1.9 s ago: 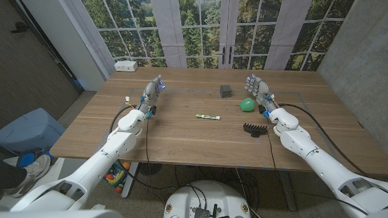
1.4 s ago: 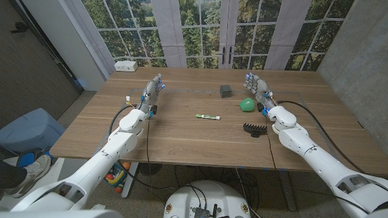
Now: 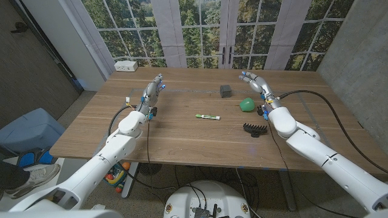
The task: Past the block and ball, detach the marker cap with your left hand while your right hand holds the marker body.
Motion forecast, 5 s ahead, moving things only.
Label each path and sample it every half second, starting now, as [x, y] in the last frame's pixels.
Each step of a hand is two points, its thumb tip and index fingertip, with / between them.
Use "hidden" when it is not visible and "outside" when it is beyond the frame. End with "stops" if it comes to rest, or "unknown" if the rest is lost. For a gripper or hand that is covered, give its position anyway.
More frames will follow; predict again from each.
right robot hand: [239, 77]/[242, 73] [238, 80]/[240, 74] [238, 85]/[238, 76] [231, 89]/[233, 80] [225, 93]/[228, 84] [222, 98]/[222, 89] [218, 103]/[218, 93] [215, 107]/[215, 98] [214, 111]/[214, 102] [213, 115]/[214, 106] [214, 118]/[212, 109]

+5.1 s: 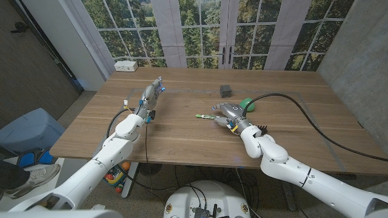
white and green marker body: [209, 117] [209, 117] [209, 116] [209, 116] [210, 114] [211, 111] [213, 105] [214, 100] [213, 98] [212, 95] [210, 93]
green marker cap: [198, 116] [198, 116] [198, 116] [198, 115] [199, 112] [201, 108] [203, 102] [204, 97] [203, 94] [203, 91] [200, 88]
left robot hand: [164, 88]/[161, 78] [164, 88]/[161, 78] [164, 88]/[161, 78] [163, 88]/[160, 78] [163, 88]/[160, 78] [165, 88]/[162, 78] [167, 89]/[167, 78] [170, 89]/[171, 78] [175, 89]/[177, 77] [180, 88]/[183, 76] [184, 88]/[188, 77]
right robot hand: [214, 119]/[212, 109] [215, 120]/[212, 112] [215, 119]/[214, 114] [215, 118]/[214, 113] [215, 117]/[214, 112] [217, 114]/[216, 109] [220, 108]/[218, 103] [221, 104]/[219, 99] [220, 102]/[219, 96] [219, 100]/[218, 94] [217, 98]/[217, 93]

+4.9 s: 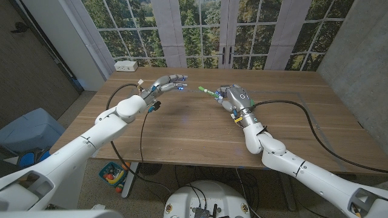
white and green marker body: [211, 93] [209, 93] [208, 94] [208, 94] [208, 93] [209, 91] [209, 87] [211, 85] stops
green marker cap: [201, 88] [198, 88] [197, 91] [197, 91] [196, 91] [196, 90] [194, 85] [190, 82] [186, 78] [181, 77] [177, 78]
left robot hand: [183, 88]/[187, 77] [187, 88]/[192, 78] [192, 90]/[196, 79] [194, 91]/[200, 80] [196, 93]/[202, 84] [196, 92]/[201, 87] [193, 88]/[197, 82] [191, 84]/[195, 78] [188, 80]/[190, 74] [183, 79]/[185, 73] [180, 80]/[181, 74]
right robot hand: [217, 98]/[217, 93] [215, 98]/[215, 92] [214, 98]/[213, 92] [213, 98]/[213, 92] [212, 97]/[212, 91] [213, 94]/[213, 88] [214, 90]/[215, 84] [217, 89]/[217, 83] stops

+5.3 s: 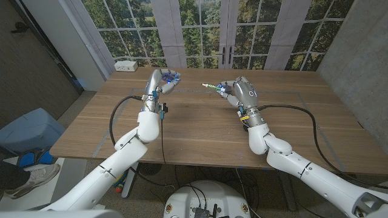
white and green marker body: [213, 87] [214, 92] [214, 97] [214, 102] [214, 105] [214, 107] [215, 109] stops
green marker cap: [175, 79] [174, 84] [174, 88] [173, 93] [173, 98] [172, 102] [172, 104] [172, 107] [170, 113] stops
left robot hand: [178, 81]/[179, 75] [177, 85]/[178, 80] [177, 90]/[177, 85] [176, 95]/[177, 90] [175, 99]/[177, 95] [175, 103]/[176, 99] [175, 107]/[176, 101] [175, 110]/[175, 104] [176, 111]/[174, 100] [179, 109]/[171, 93] [177, 102]/[169, 88]
right robot hand: [218, 91]/[219, 85] [217, 96]/[219, 90] [218, 100]/[219, 95] [219, 105]/[219, 99] [220, 109]/[219, 102] [220, 110]/[220, 104] [220, 112]/[220, 106] [219, 113]/[221, 108] [219, 112]/[220, 106] [216, 110]/[220, 104] [215, 105]/[219, 99]

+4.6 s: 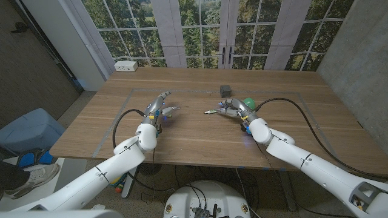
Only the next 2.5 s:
left robot hand: [180, 108]/[171, 92] [177, 100]/[168, 87] [173, 92]/[166, 83] [169, 87]/[163, 80] [164, 83]/[159, 77] [160, 81]/[157, 76]
right robot hand: [215, 110]/[219, 104] [215, 103]/[219, 98] [215, 97]/[218, 93] [220, 92]/[220, 86] [227, 88]/[224, 81] [233, 87]/[232, 78]

